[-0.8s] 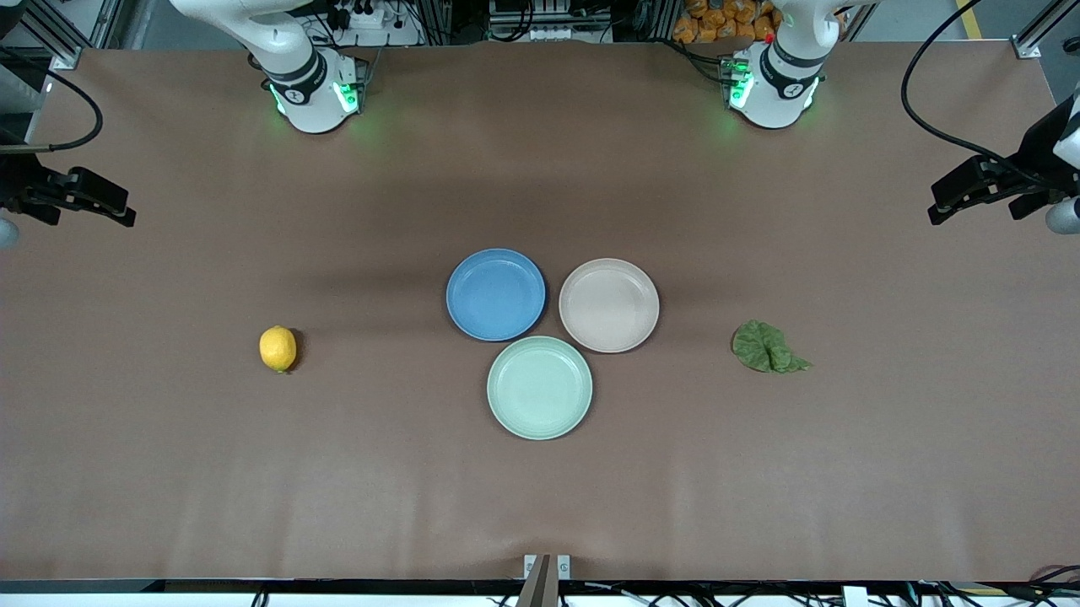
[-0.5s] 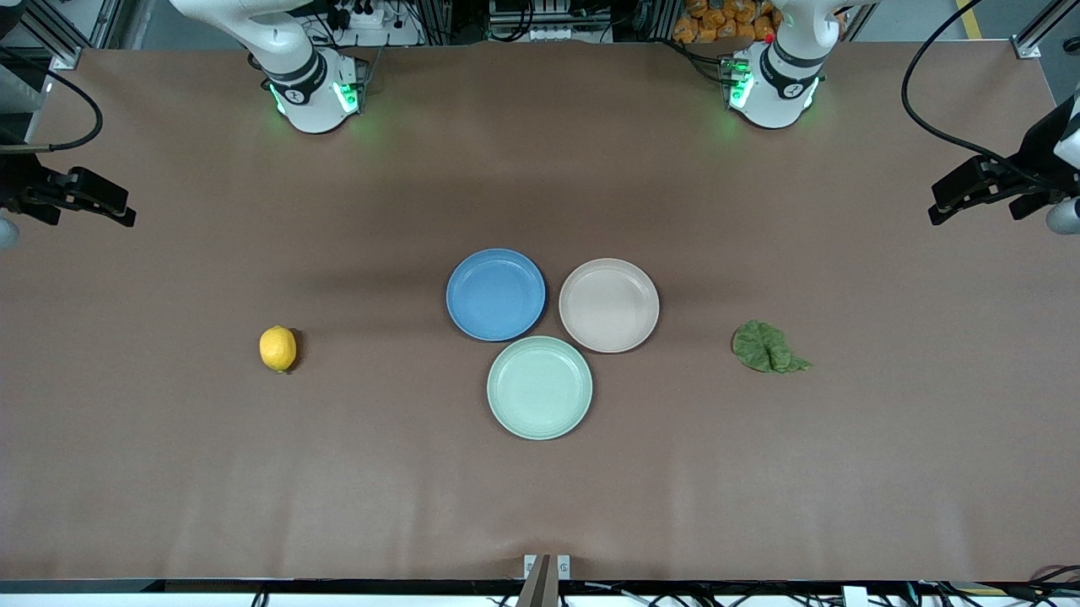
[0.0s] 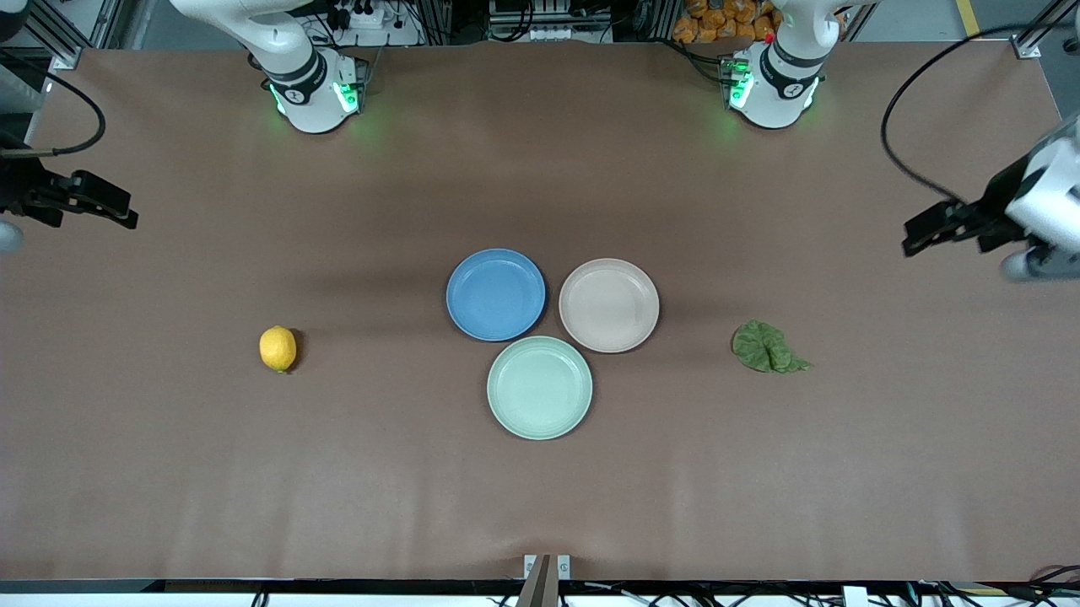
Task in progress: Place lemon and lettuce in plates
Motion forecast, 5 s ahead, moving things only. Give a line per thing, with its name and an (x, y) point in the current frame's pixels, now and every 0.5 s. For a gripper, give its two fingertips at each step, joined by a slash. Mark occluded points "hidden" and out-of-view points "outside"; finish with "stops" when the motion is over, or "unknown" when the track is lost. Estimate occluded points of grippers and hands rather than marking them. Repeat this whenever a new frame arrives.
yellow lemon: (278, 349) (278, 349) (278, 349) (278, 349) (278, 349) (278, 349) (278, 349) (286, 349) (299, 348) (375, 329) (451, 310)
green lettuce leaf: (768, 347) (768, 347) (768, 347) (768, 347) (768, 347) (768, 347) (768, 347) (732, 352) (697, 356) hidden hidden
robot's left gripper: (907, 251)/(976, 247) (829, 300)/(888, 300) (787, 333)/(838, 333) (757, 344)/(803, 347) (748, 345)/(790, 348) (760, 347)/(792, 349) (770, 348)/(777, 349) (752, 356)/(754, 356) (690, 348)/(691, 348) (627, 309)/(628, 309) (603, 283)/(604, 282)
robot's right gripper: (65, 221)/(134, 222) (103, 256)/(167, 256) (172, 310)/(227, 310) (214, 354)/(264, 353) (242, 354)/(288, 353) (252, 349)/(296, 347) (264, 351)/(305, 349) (276, 351)/(302, 350) (290, 351)/(317, 348) (374, 342)/(401, 342) (439, 313)/(466, 315)

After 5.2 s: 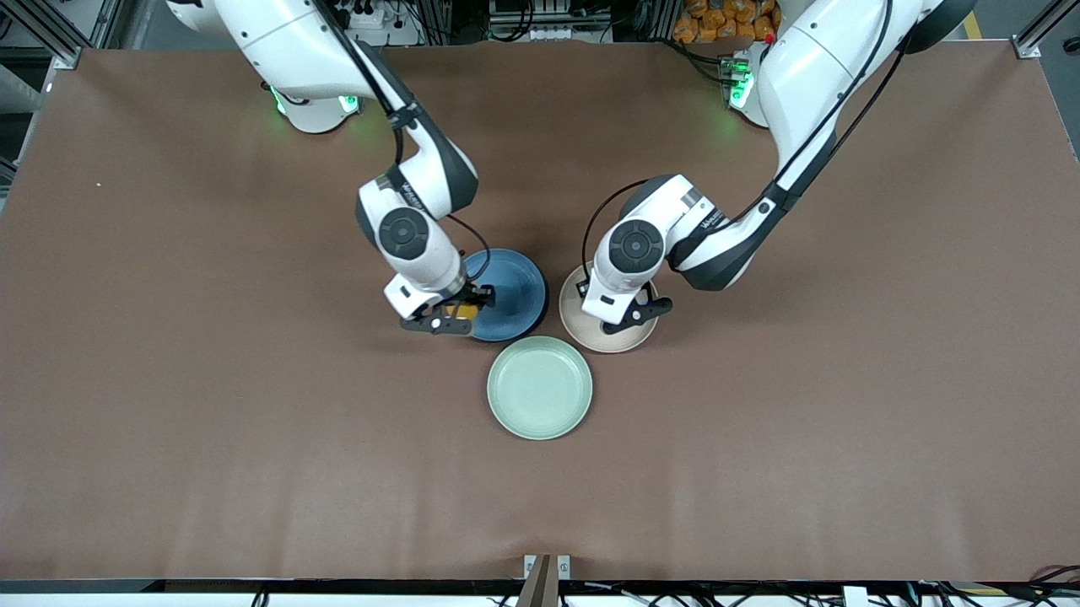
robot's left gripper: (602, 286)/(610, 283) (634, 319)/(677, 310) (735, 318)/(793, 309) (830, 297)/(895, 288) (885, 268)/(953, 256) (906, 247)/(972, 232) (922, 236)/(989, 224) (912, 220)/(982, 211) stops
robot's right gripper: (454, 303)/(481, 305) (469, 303)/(495, 303) (461, 307)/(503, 307) (435, 312)/(482, 313) (341, 338)/(393, 331) (202, 339)/(260, 327) (108, 292)/(169, 286) (73, 243)/(136, 238) (44, 209)/(110, 203) (53, 195)/(118, 188) (58, 200)/(124, 193)

